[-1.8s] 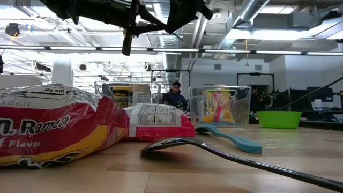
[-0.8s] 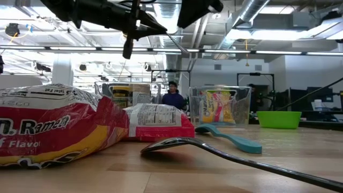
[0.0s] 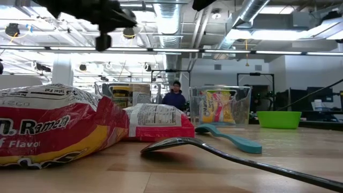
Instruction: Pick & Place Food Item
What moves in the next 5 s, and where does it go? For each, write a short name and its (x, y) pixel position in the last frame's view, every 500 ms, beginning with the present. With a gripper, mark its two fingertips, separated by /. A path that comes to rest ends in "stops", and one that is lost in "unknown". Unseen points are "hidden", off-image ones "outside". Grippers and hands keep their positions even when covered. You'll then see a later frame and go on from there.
silver metal spoon: (137, 29) (80, 44) (68, 57) (56, 70) (52, 81) hidden hidden hidden hidden hidden hidden
robot's left gripper: (136, 25)/(136, 25) (88, 41)/(88, 41) (53, 63)/(54, 63) (50, 75)/(50, 75) (50, 84)/(50, 84) (45, 95)/(46, 95) (43, 96)/(46, 94) (79, 65)/(79, 64) (102, 22)/(102, 22) outside outside

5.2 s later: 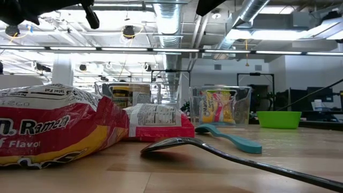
teal plastic spoon: (229, 138) (229, 138) (229, 138) (229, 138) (229, 138) (229, 138) (229, 138) (229, 138) (229, 138) (232, 137) (241, 136)
robot's right gripper: (198, 14)/(201, 15) (199, 16)/(202, 18) (204, 47)/(207, 49) (213, 59)/(217, 60) (215, 59)/(219, 60) (223, 80)/(228, 81) (212, 83)/(219, 85) (216, 108)/(223, 110) (211, 108)/(227, 111) (209, 109)/(225, 112) (208, 133)/(226, 135)

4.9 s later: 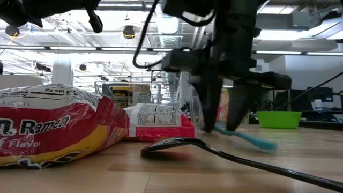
teal plastic spoon: (241, 136) (241, 137) (240, 138) (240, 139) (242, 139) (244, 139) (252, 139) (260, 128) (256, 98) (228, 46) (194, 2)
robot's right gripper: (208, 133)/(226, 135) (209, 134)/(227, 136) (218, 134)/(233, 135) (219, 134)/(233, 135) (219, 134)/(234, 135) (226, 140)/(240, 140) (231, 142)/(235, 142) (235, 136)/(237, 136) (236, 104)/(237, 105) (208, 49)/(210, 50) outside

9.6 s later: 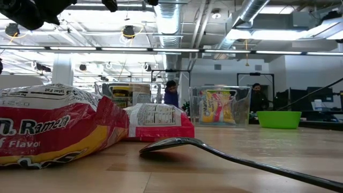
teal plastic spoon: hidden hidden hidden hidden hidden (141, 18) (119, 24) (85, 39) (64, 57) (59, 71) hidden
robot's left gripper: outside outside outside outside outside (137, 14)/(137, 14) (118, 25)/(118, 25) (95, 45)/(95, 44) (75, 56)/(75, 56) (66, 71)/(66, 71) (57, 85)/(57, 85)
robot's right gripper: outside outside outside outside outside (179, 20)/(179, 20) (182, 24)/(182, 24) stops

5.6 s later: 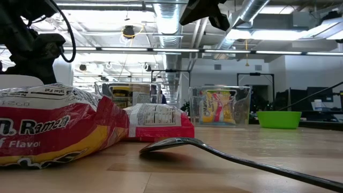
robot's left gripper: (57, 90)/(57, 90) (54, 93)/(57, 91) (63, 88)/(67, 85) (110, 21)/(110, 19) outside outside stops
robot's right gripper: (182, 24)/(182, 24) (182, 24)/(182, 24) (182, 24)/(182, 24) (182, 24)/(182, 24) (182, 24)/(182, 24) (184, 27)/(185, 27) (208, 61)/(208, 61) (206, 85)/(207, 86) (208, 92)/(209, 93) (201, 87)/(212, 97) (198, 84)/(212, 98)

